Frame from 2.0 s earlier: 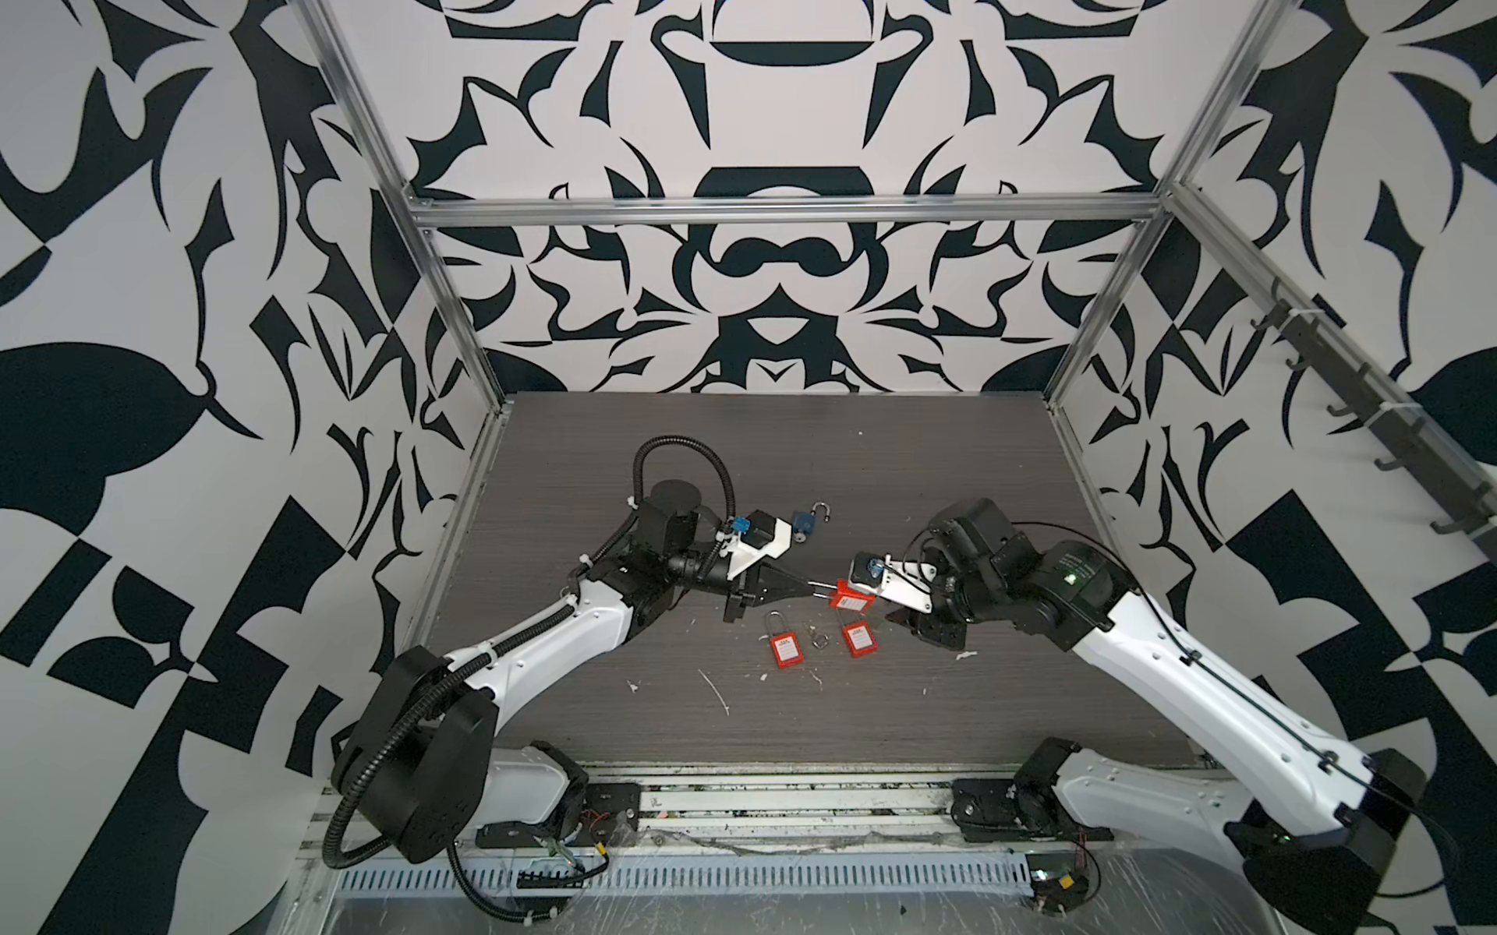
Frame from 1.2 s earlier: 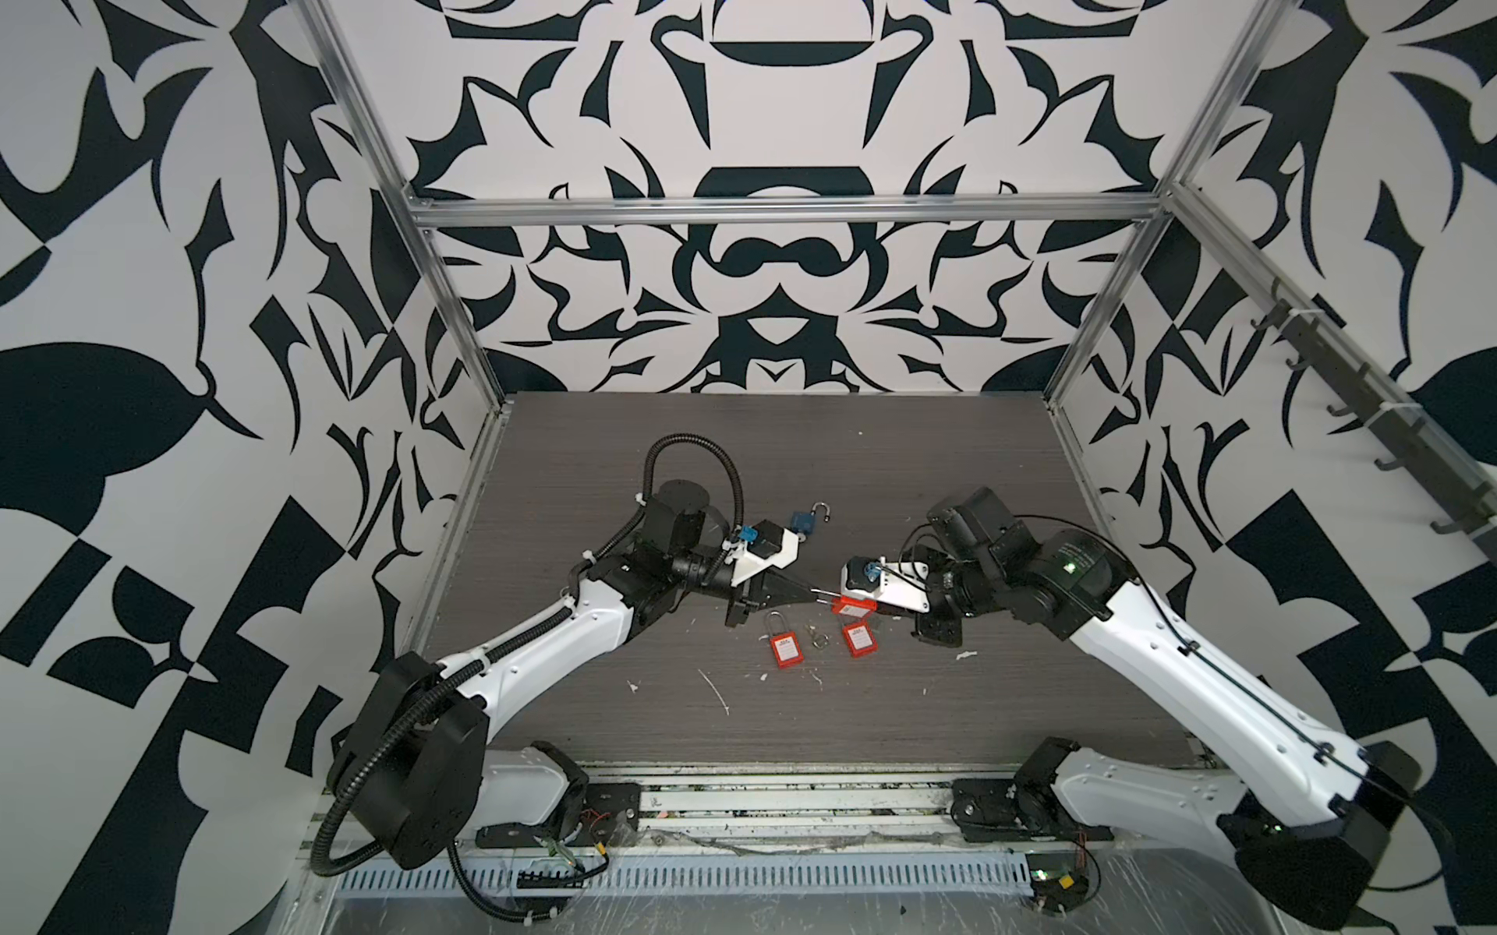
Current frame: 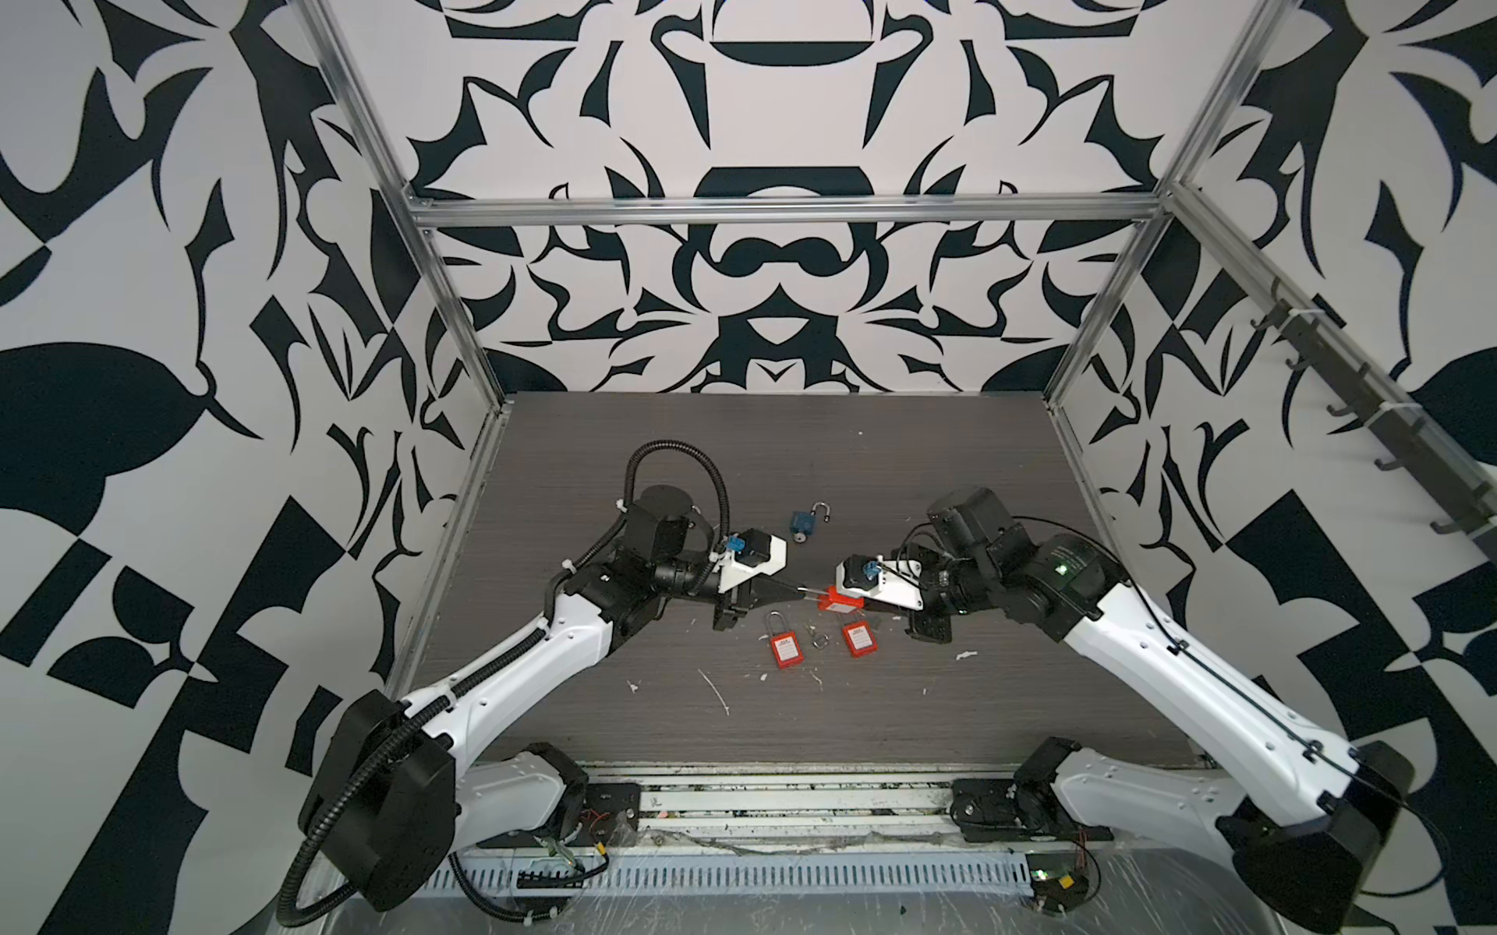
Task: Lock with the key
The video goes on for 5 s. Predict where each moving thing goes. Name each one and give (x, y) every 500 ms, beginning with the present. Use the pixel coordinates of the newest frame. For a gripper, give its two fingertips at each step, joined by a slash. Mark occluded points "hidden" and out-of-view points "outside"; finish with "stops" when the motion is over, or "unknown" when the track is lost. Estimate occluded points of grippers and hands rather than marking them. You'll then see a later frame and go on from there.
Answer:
red padlock: (837, 601) (836, 599) (834, 596) (830, 595) (829, 603) (826, 600) (813, 584) (786, 558) (766, 566) (754, 573) (757, 585)
robot's left gripper: (803, 587)/(803, 589) (802, 586)/(802, 588) (801, 583)/(801, 585) (804, 580)/(804, 581) (798, 587)/(798, 588) (794, 590)/(794, 592) (789, 576)/(789, 578) (762, 543)/(762, 544) (751, 549)/(751, 550) (743, 557)/(743, 558) (749, 570)/(750, 571)
robot's right gripper: (866, 606)/(866, 604) (865, 603)/(865, 602) (863, 602)/(863, 601) (863, 596)/(863, 594) (859, 611)/(859, 609) (868, 618)/(868, 616) (879, 625)/(879, 623) (855, 591)/(856, 590) (816, 578)/(817, 577) (800, 576)/(801, 576) (799, 581)/(801, 581)

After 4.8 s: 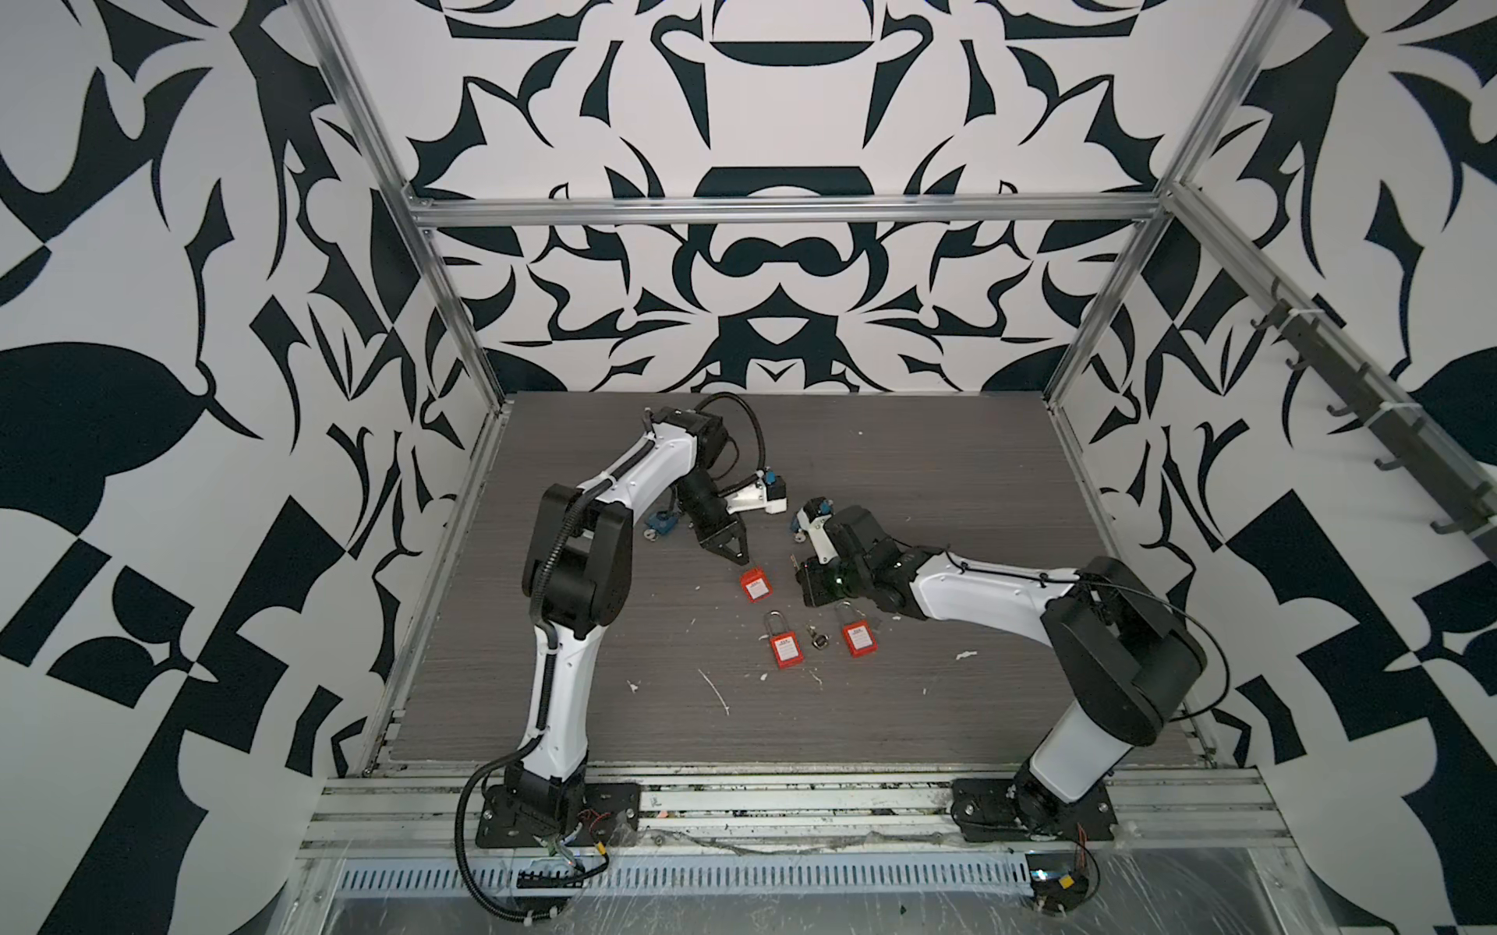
robot's left gripper: (745, 563)/(745, 564) (752, 572)/(752, 573) (756, 564)/(757, 568) (761, 546)/(763, 554) (731, 499)/(738, 510) (703, 517)/(718, 531) (709, 525)/(724, 539) (716, 519)/(732, 534) (735, 509)/(752, 525) (728, 488)/(749, 508) (729, 489)/(750, 509)
robot's right gripper: (800, 577)/(801, 577) (799, 583)/(800, 583) (800, 586)/(801, 586) (801, 588)/(802, 588) (793, 590)/(793, 590) (783, 585)/(784, 585) (784, 586)/(800, 582) (814, 550)/(838, 544) (825, 518)/(853, 519) (798, 514)/(825, 518) (796, 517)/(822, 522)

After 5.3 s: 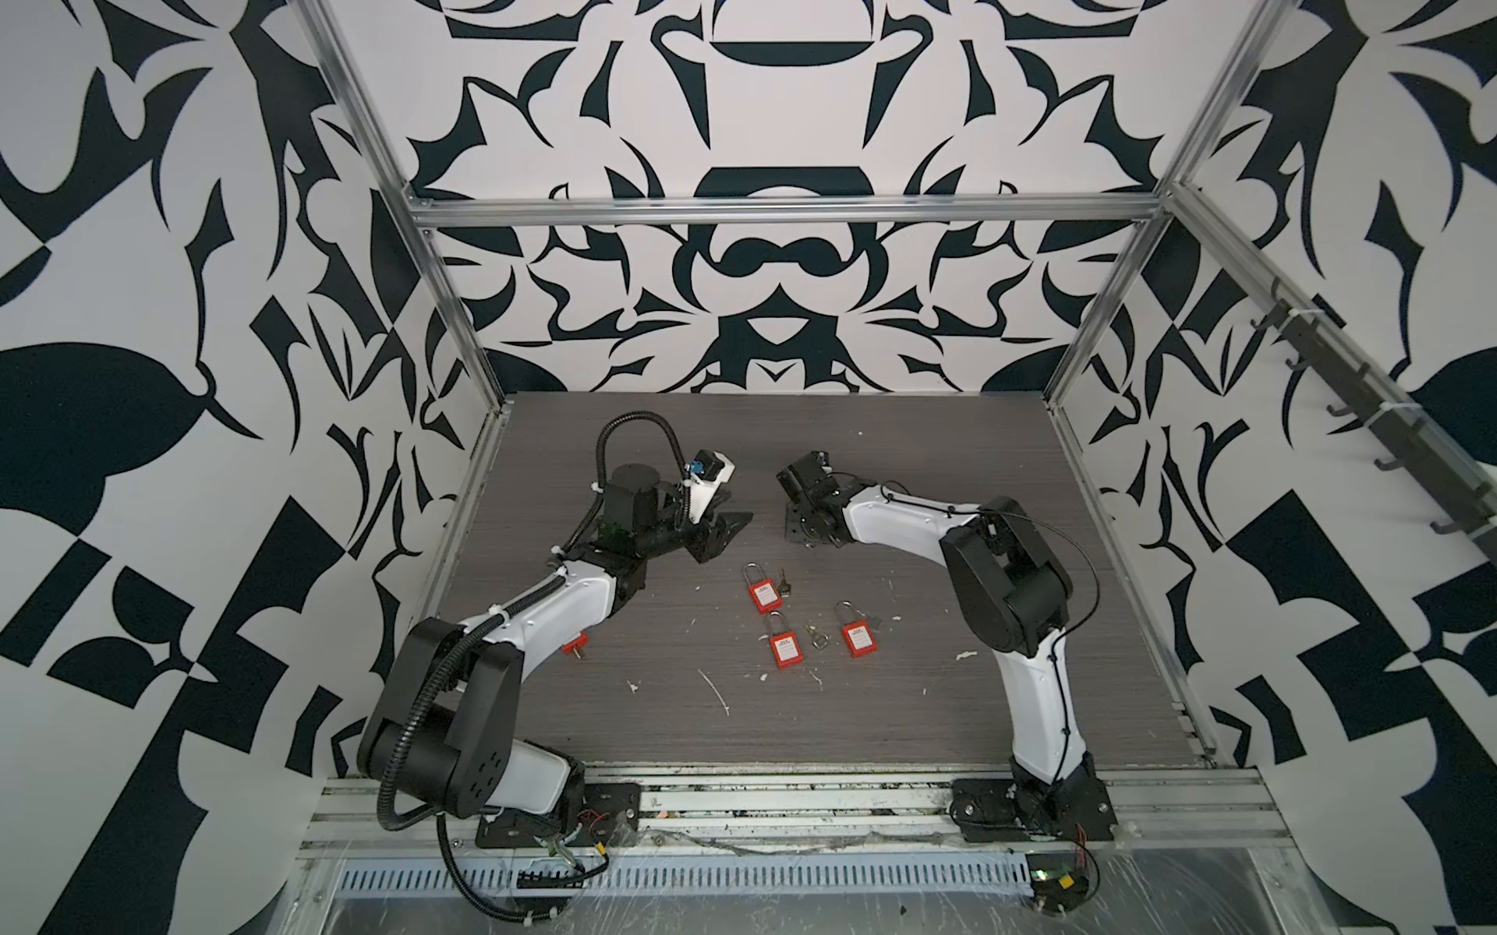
robot's left gripper: (730, 494)/(750, 514) (732, 495)/(751, 515) (736, 499)/(755, 520) (743, 499)/(760, 522) (776, 506)/(780, 533) (799, 542)/(799, 565) (804, 543)/(804, 559) (807, 556)/(806, 558) (813, 561)/(813, 563) stops
robot's right gripper: (799, 526)/(820, 527) (801, 562)/(825, 555) (805, 564)/(823, 558) (812, 551)/(827, 537) (823, 565)/(829, 541) (829, 585)/(832, 560) (829, 590)/(832, 565) (830, 590)/(833, 565) (845, 593)/(851, 550) (842, 591)/(843, 571) (841, 590)/(841, 580)

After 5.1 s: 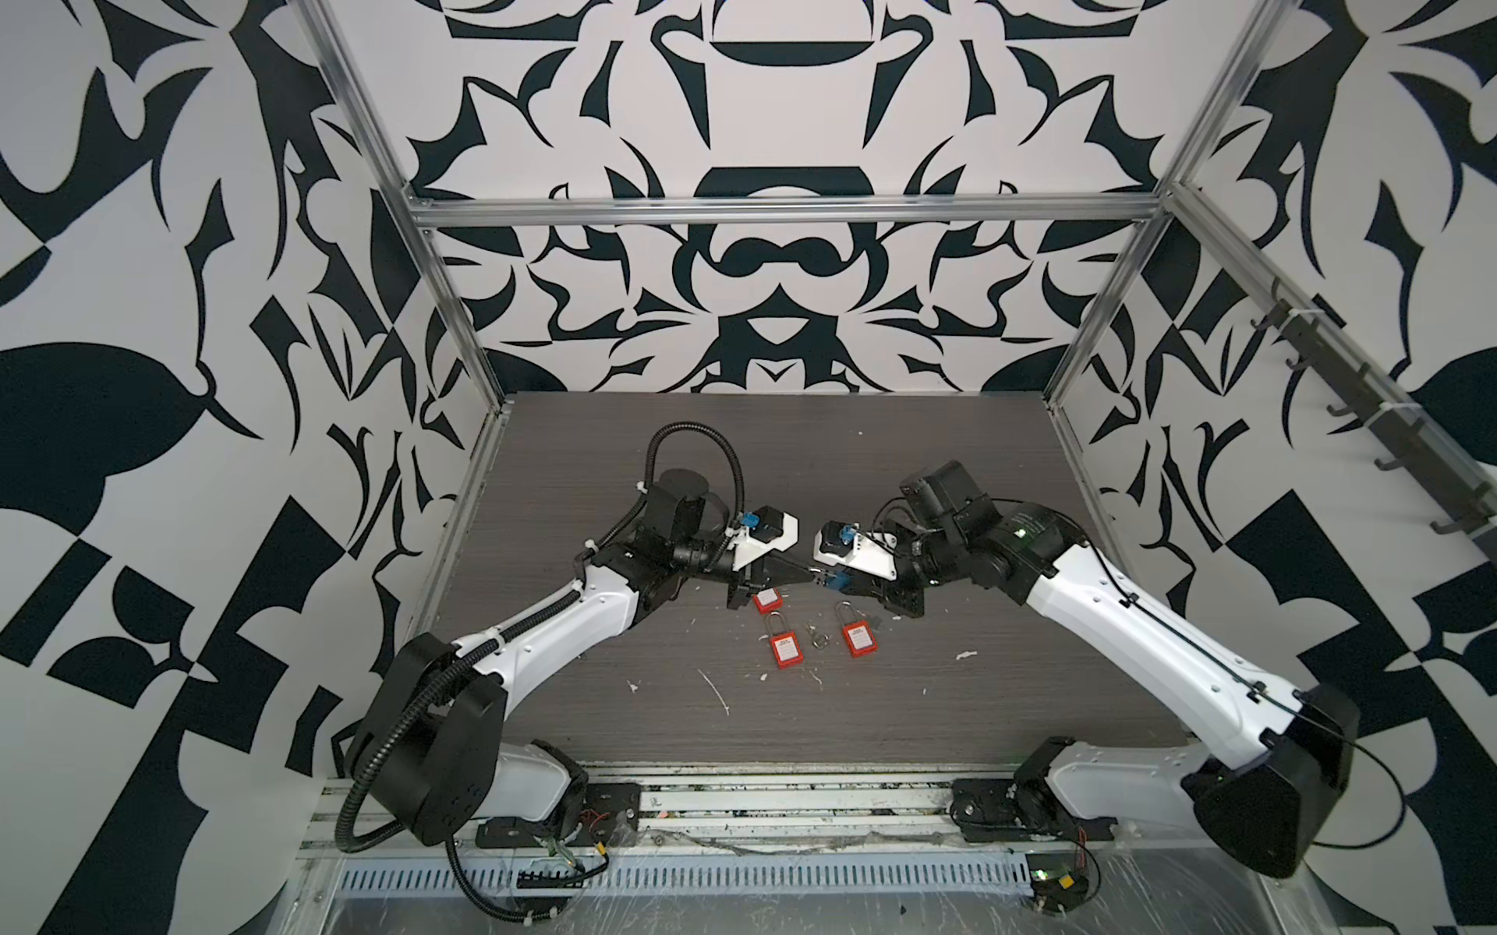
robot's right gripper: (841, 590)/(841, 580) (843, 587)/(844, 577) (844, 592)/(844, 583) (846, 589)/(846, 580) (848, 581)/(849, 572) (845, 583)/(846, 574) (842, 580)/(844, 572) (845, 575)/(847, 567) (840, 571)/(843, 563) (830, 565)/(834, 548) (865, 557)/(870, 541)

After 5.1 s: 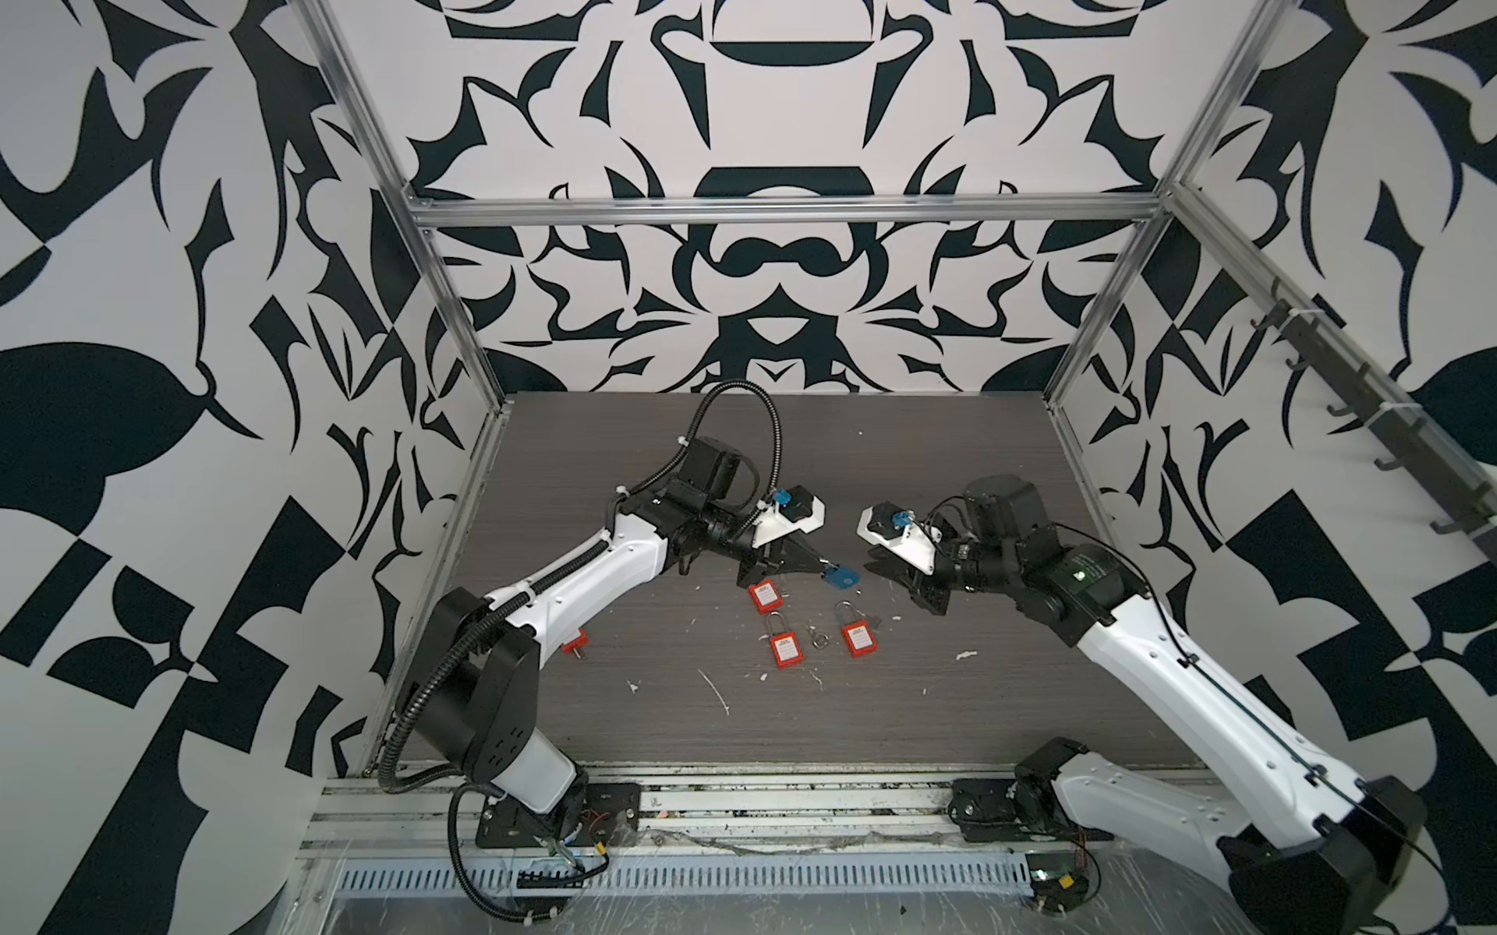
robot's left gripper: (824, 563)/(823, 565) (821, 566)/(821, 568) (825, 566)/(825, 568) (827, 568)/(827, 570) (830, 571)/(830, 573) (831, 565)/(831, 567) (824, 554)/(824, 556) (830, 528)/(830, 530) (823, 550)/(823, 551) (820, 571)/(821, 572) (822, 568)/(823, 571)
robot's right gripper: (865, 567)/(868, 556) (861, 588)/(863, 579) (859, 592)/(860, 583) (868, 594)/(871, 575) (864, 596)/(865, 590) (865, 595)/(865, 595) (876, 601)/(876, 600) (900, 581)/(900, 580) (918, 582)/(918, 581) (912, 586)/(913, 585) (902, 582)/(902, 582)

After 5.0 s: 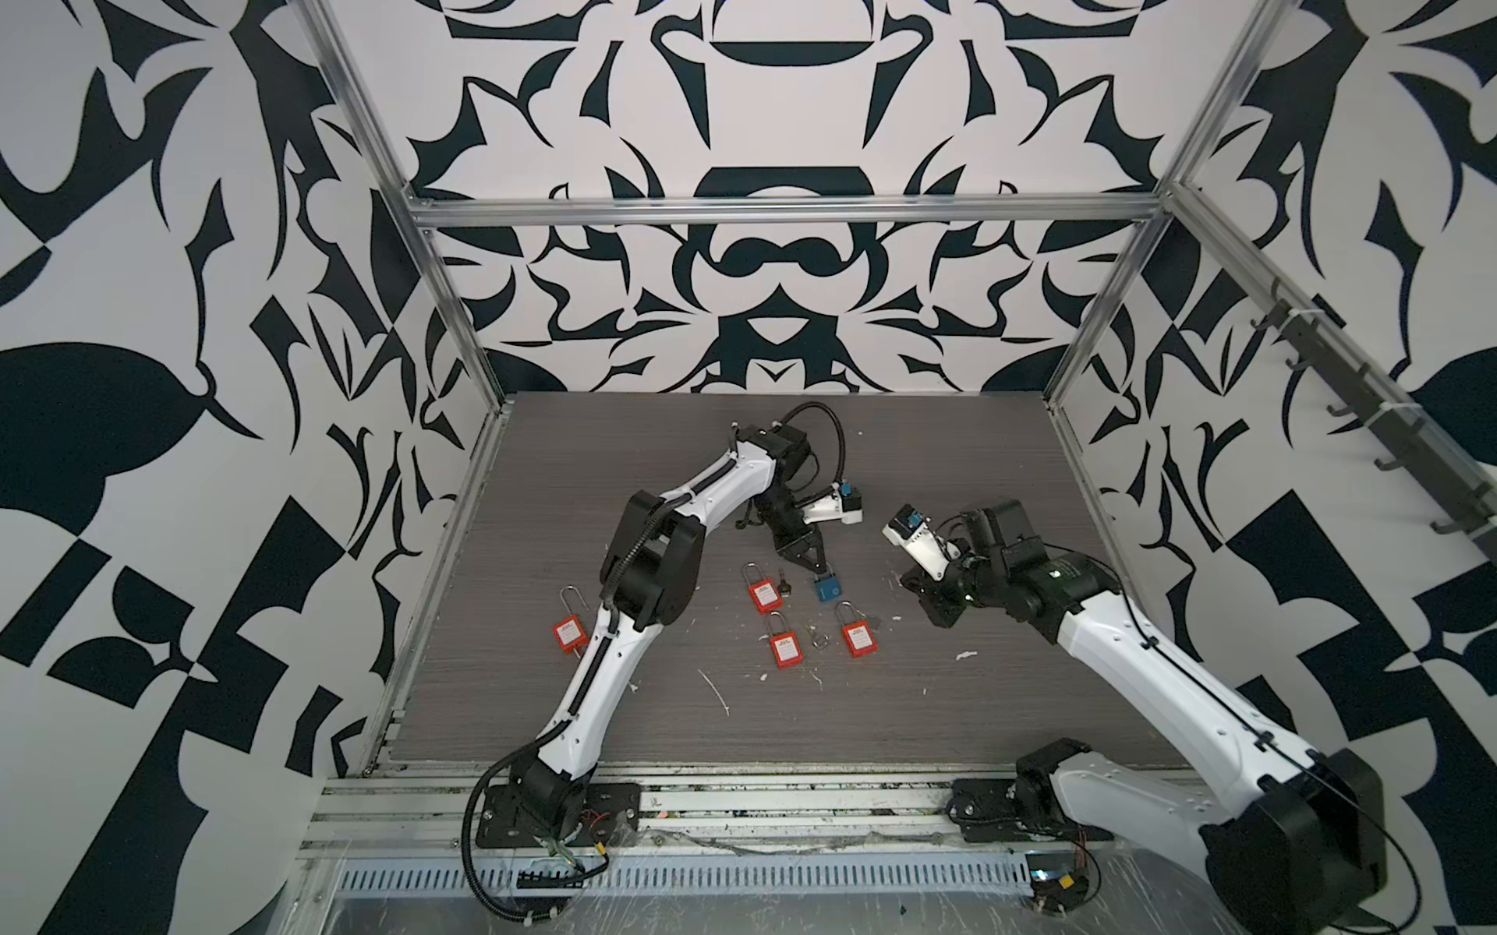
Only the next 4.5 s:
robot's left gripper: (822, 567)/(823, 571) (823, 538)/(828, 549) (757, 472)/(768, 484) (696, 479)/(736, 509) (664, 478)/(719, 500) (624, 474)/(679, 475) (634, 499)/(684, 495) (648, 523)/(697, 516) (680, 533)/(728, 527) (706, 536)/(753, 526)
robot's right gripper: (902, 582)/(902, 582) (896, 581)/(896, 580) (856, 580)/(857, 579) (848, 579)/(849, 579) (845, 577)/(862, 571) (868, 542)/(896, 534) (881, 538)/(915, 531) (884, 532)/(946, 522) (887, 538)/(949, 529) (851, 547)/(895, 533)

